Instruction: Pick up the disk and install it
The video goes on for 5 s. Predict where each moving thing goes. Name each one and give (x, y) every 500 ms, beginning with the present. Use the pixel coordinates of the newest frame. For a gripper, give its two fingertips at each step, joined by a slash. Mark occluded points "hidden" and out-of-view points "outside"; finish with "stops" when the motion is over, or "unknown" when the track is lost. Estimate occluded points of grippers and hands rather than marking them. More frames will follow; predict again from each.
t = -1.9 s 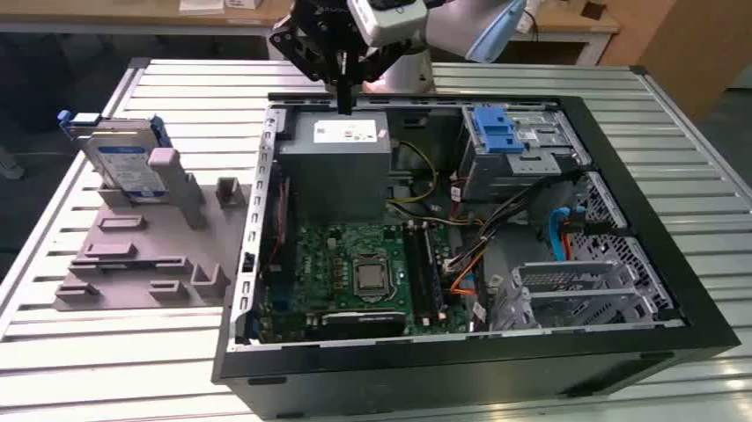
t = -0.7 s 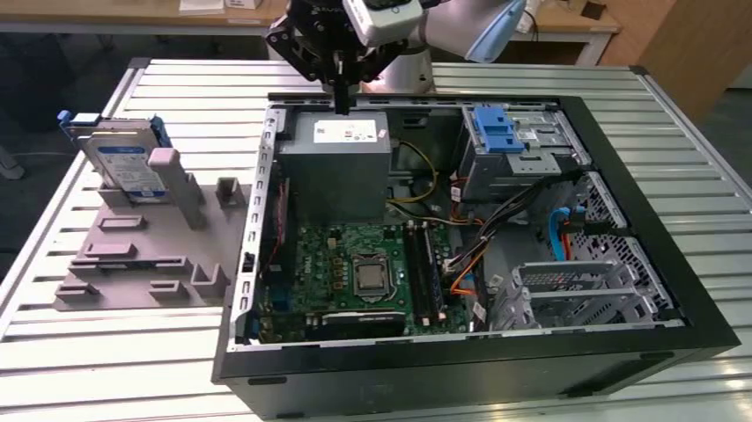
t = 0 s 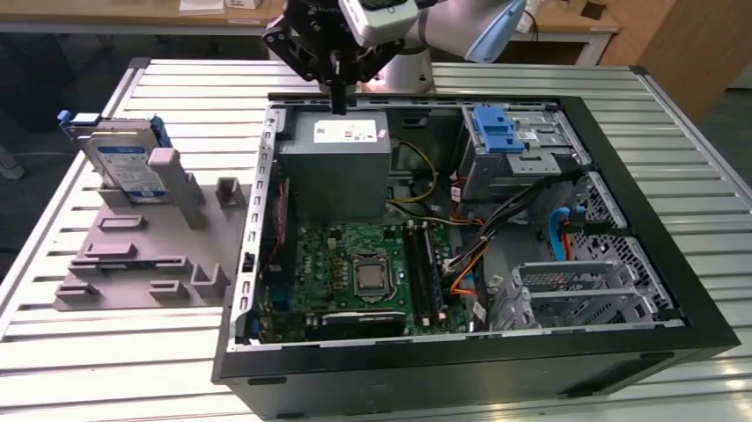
robot gripper: (335, 114)/(343, 114) (333, 114)/(342, 114) (332, 114)/(340, 114) (329, 114)/(338, 114) (328, 114)/(336, 114) (328, 114)/(336, 114) (327, 115)/(335, 115) (319, 116)/(327, 116) (313, 116)/(322, 116) stops

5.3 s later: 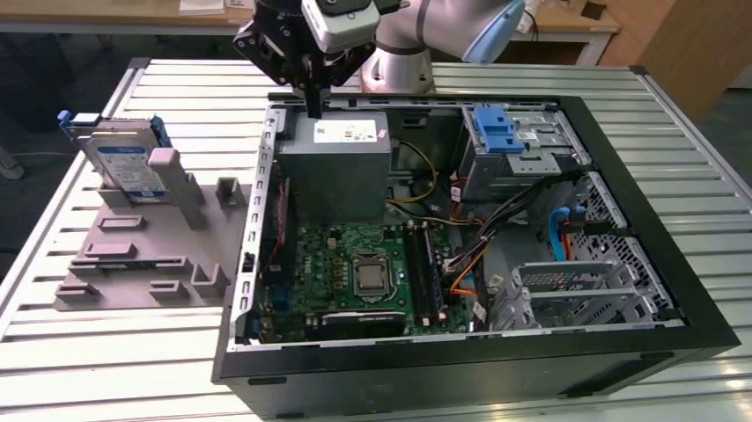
robot gripper: (310, 116)/(318, 116) (309, 117)/(317, 117) (307, 117)/(315, 117) (305, 117)/(313, 117) (304, 117)/(312, 117) (302, 117)/(310, 117) (301, 117)/(309, 117) (299, 117)/(307, 117) (297, 118)/(305, 118) stops

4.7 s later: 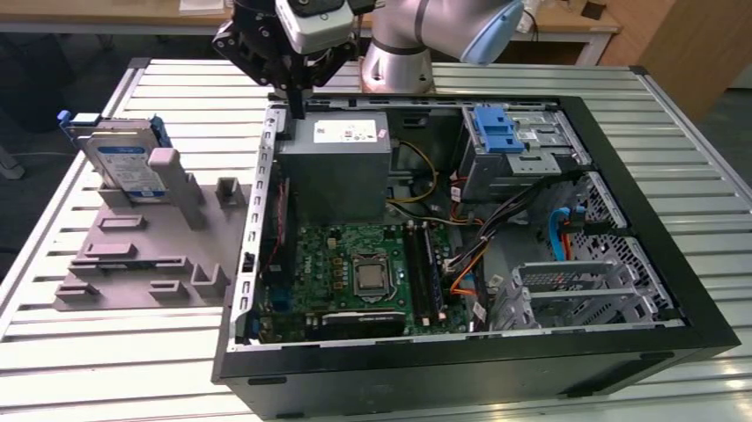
robot gripper: (294, 118)/(302, 118) (292, 118)/(300, 118) (290, 118)/(298, 118) (288, 118)/(296, 118) (286, 119)/(294, 119) (285, 120)/(293, 120) (284, 120)/(292, 120) (283, 120)/(291, 120) stops

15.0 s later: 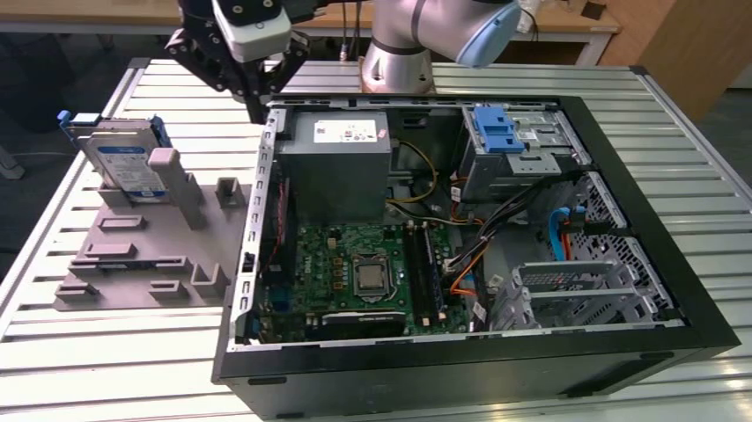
robot gripper: (254, 123)/(262, 124) (252, 123)/(260, 124) (251, 123)/(259, 124) (249, 123)/(257, 124) (247, 123)/(255, 124) (246, 124)/(254, 125) (243, 124)/(252, 125) (241, 124)/(249, 125) stops

